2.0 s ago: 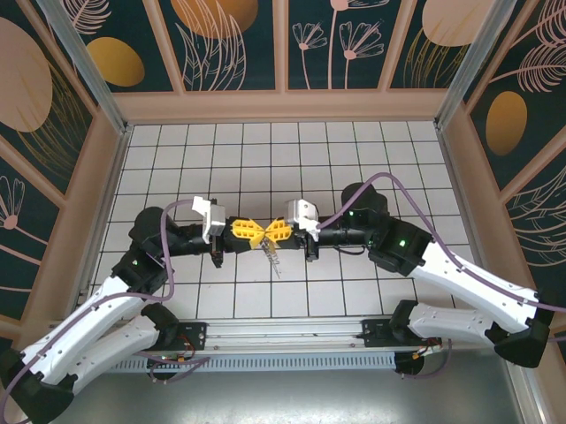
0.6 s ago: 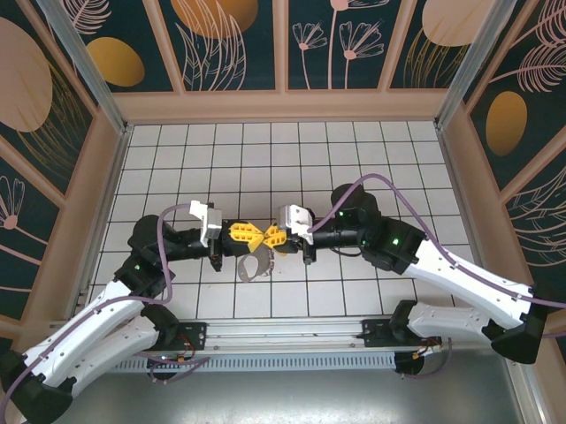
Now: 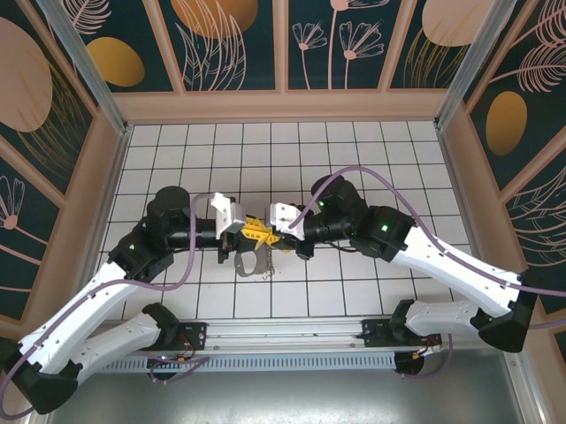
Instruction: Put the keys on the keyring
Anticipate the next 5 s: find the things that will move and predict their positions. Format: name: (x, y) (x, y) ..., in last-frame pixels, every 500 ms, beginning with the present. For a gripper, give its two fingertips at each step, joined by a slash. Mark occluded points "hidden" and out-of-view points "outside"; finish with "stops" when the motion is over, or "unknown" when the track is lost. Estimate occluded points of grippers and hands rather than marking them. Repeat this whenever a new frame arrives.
gray metal keyring holder: (254, 261) (257, 265) (255, 263) (255, 260) (258, 265) (261, 270) (262, 273) (262, 274) (262, 269) (252, 267) (253, 267)
key with yellow tag: (282, 247) (284, 252) (280, 249) (274, 247) (272, 252) (271, 257) (270, 260) stops
robot's left gripper: (268, 231)/(268, 235) (268, 239)/(268, 239) (266, 236)/(266, 236) (264, 234)/(264, 234) (260, 232)/(260, 232) (263, 238)/(263, 238) (263, 245)/(263, 245) stops
robot's right gripper: (266, 238)/(266, 238) (268, 243)/(268, 243) (269, 247)/(269, 240) (268, 242)/(268, 237) (275, 249)/(275, 240) (280, 252)/(280, 239) (278, 255)/(278, 242) (273, 257)/(272, 248) (269, 252)/(269, 252) stops

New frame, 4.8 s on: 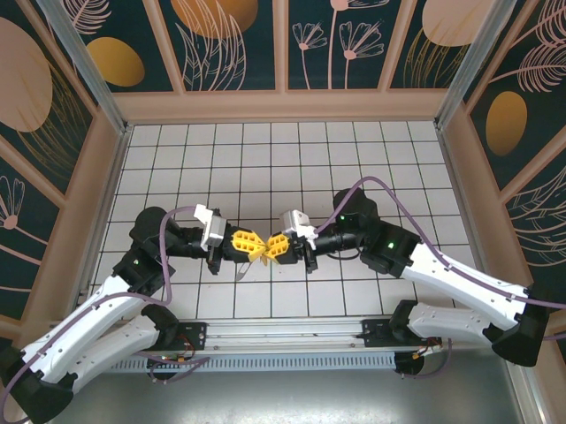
gray metal keyring holder: (249, 266) (258, 267) (267, 269) (270, 261) (272, 247) (275, 228) (279, 209) (281, 203) (282, 211) (282, 216) (282, 216)
key with yellow tag: (264, 259) (268, 257) (271, 256) (276, 249) (278, 236) (278, 216) (278, 196) (282, 197) (291, 223) (297, 241) (296, 242)
robot's left gripper: (265, 247)/(265, 247) (264, 247)/(264, 247) (263, 247)/(263, 247) (265, 242)/(265, 242) (265, 233)/(265, 233) (263, 219)/(266, 233) (242, 209)/(260, 234) (229, 208)/(255, 228) (229, 205)/(255, 224) (233, 206)/(259, 224) (210, 203)/(242, 207)
robot's right gripper: (264, 252)/(264, 252) (269, 250)/(269, 250) (273, 248)/(273, 248) (273, 244)/(273, 244) (274, 237)/(274, 237) (274, 232)/(274, 232) (278, 201)/(278, 201) (274, 171)/(274, 171) (285, 201)/(285, 201) (298, 228)/(303, 227) (306, 211)/(331, 199)

